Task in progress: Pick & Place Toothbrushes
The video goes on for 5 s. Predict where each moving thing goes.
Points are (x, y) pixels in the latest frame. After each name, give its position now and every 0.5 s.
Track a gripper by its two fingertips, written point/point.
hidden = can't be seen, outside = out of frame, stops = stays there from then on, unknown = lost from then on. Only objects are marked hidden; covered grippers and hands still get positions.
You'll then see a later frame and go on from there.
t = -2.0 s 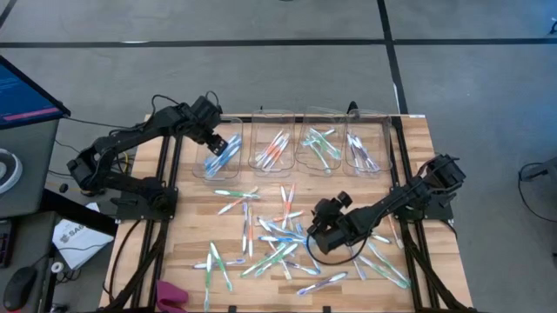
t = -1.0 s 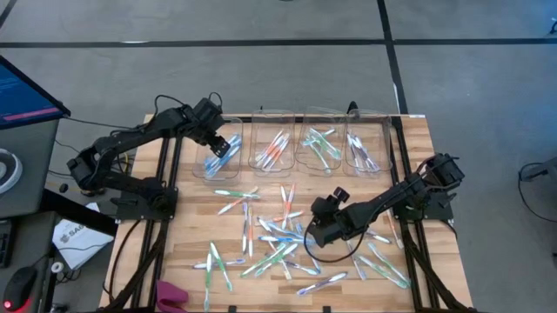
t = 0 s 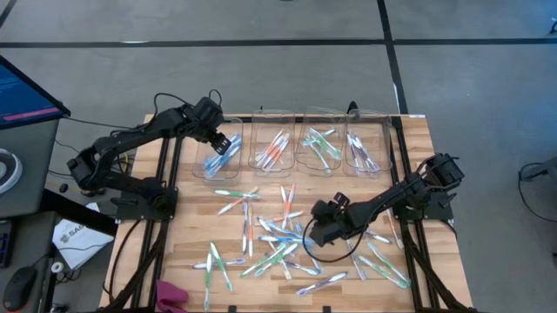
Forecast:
robot's left gripper: (216, 135)/(222, 141) (216, 135)/(223, 141) (217, 133)/(223, 140) (215, 130)/(220, 135) (222, 138)/(223, 139) (225, 149)/(226, 149) (219, 169)/(219, 169) (229, 189)/(229, 189) (228, 200)/(228, 201) (230, 198)/(230, 198) (235, 200)/(234, 202)
robot's right gripper: (316, 217)/(321, 210) (322, 216)/(325, 210) (330, 204)/(330, 204) (345, 198)/(345, 198) (353, 212)/(353, 212) (371, 186)/(371, 186) (360, 208)/(360, 208) (350, 229)/(351, 223) (341, 223)/(343, 216) (331, 203)/(334, 196) (329, 211)/(331, 204)

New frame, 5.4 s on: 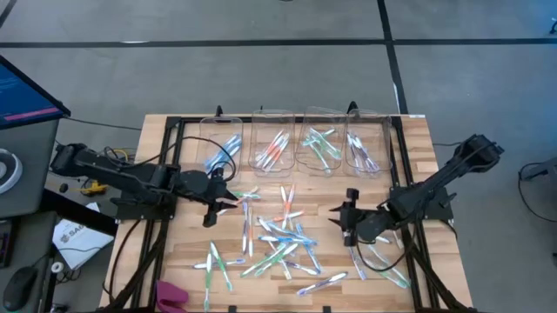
orange toothbrush: (281, 218) (281, 218) (281, 218) (281, 218) (281, 218) (281, 218) (281, 218) (285, 216) (293, 214) (295, 211) (292, 209)
orange toothbrush: (288, 206) (288, 206) (288, 206) (288, 206) (288, 206) (288, 206) (288, 206) (291, 207) (296, 207) (300, 205) (303, 198)
blue toothbrush: (291, 233) (291, 233) (291, 233) (291, 233) (291, 233) (291, 233) (291, 233) (296, 232) (304, 231) (309, 230) (310, 230)
robot's left gripper: (238, 201)/(237, 206) (238, 204)/(237, 209) (235, 215)/(234, 221) (237, 214)/(236, 220) (237, 214)/(236, 219) (238, 213)/(237, 219) (238, 214)/(237, 220) (237, 217)/(236, 223) (238, 219)/(236, 225) (243, 218)/(241, 225) (248, 219)/(245, 225)
robot's right gripper: (329, 219)/(329, 212) (319, 216)/(320, 209) (317, 227)/(317, 218) (317, 226)/(317, 217) (310, 217)/(311, 209) (301, 217)/(301, 209) (299, 214)/(299, 207) (302, 212)/(302, 211) (312, 214)/(312, 213) (321, 204)/(321, 203) (315, 208)/(315, 207)

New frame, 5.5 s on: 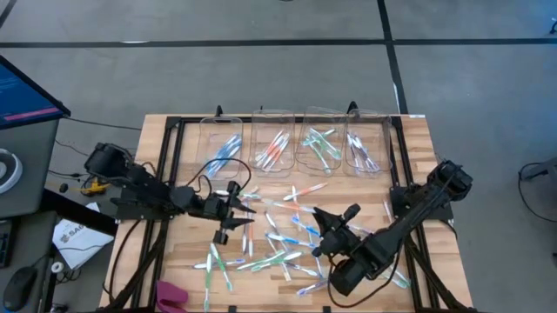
orange toothbrush: (288, 206) (281, 200) (274, 194) (269, 192) (266, 198) (265, 200) (264, 198) (263, 197) (264, 193) (262, 173) (264, 148)
robot's left gripper: (257, 213)/(255, 220) (269, 201)/(268, 208) (270, 199)/(268, 213) (270, 196)/(268, 210) (270, 191)/(269, 206) (271, 190)/(270, 202) (270, 193)/(270, 200) (270, 198)/(270, 199) (271, 194)/(271, 195) (264, 173)/(264, 174) (267, 142)/(267, 143)
robot's right gripper: (313, 209)/(313, 208) (309, 205)/(309, 205) (298, 203)/(299, 202) (298, 199)/(298, 199) (294, 203)/(294, 202) (290, 203)/(291, 202) (289, 202)/(290, 202) (287, 206)/(290, 201) (294, 215)/(300, 207) (308, 234)/(314, 226) (310, 233)/(316, 225)

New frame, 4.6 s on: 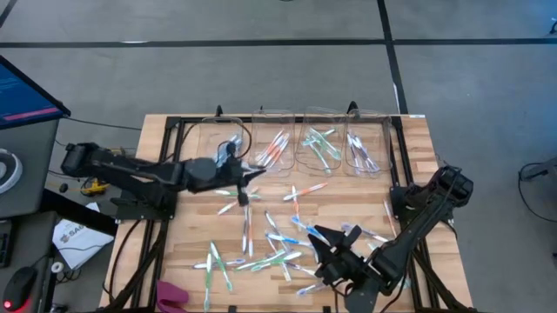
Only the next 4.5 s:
orange toothbrush: (261, 169) (265, 143) (268, 143) stops
robot's left gripper: (266, 167)/(266, 168) (268, 139)/(268, 140) (271, 136)/(271, 137) (266, 142)/(266, 143) (261, 144)/(262, 145) (260, 139)/(264, 145) (262, 130)/(267, 139) (254, 164)/(256, 175) (244, 214)/(240, 226) (241, 218)/(239, 228)
robot's right gripper: (309, 234)/(315, 226) (310, 233)/(316, 225) (311, 232)/(316, 224) (311, 234)/(317, 226) (312, 233)/(317, 226) (312, 233)/(317, 226) (312, 234)/(317, 226) (319, 245)/(324, 237) (319, 254)/(322, 245) (321, 256)/(322, 246)

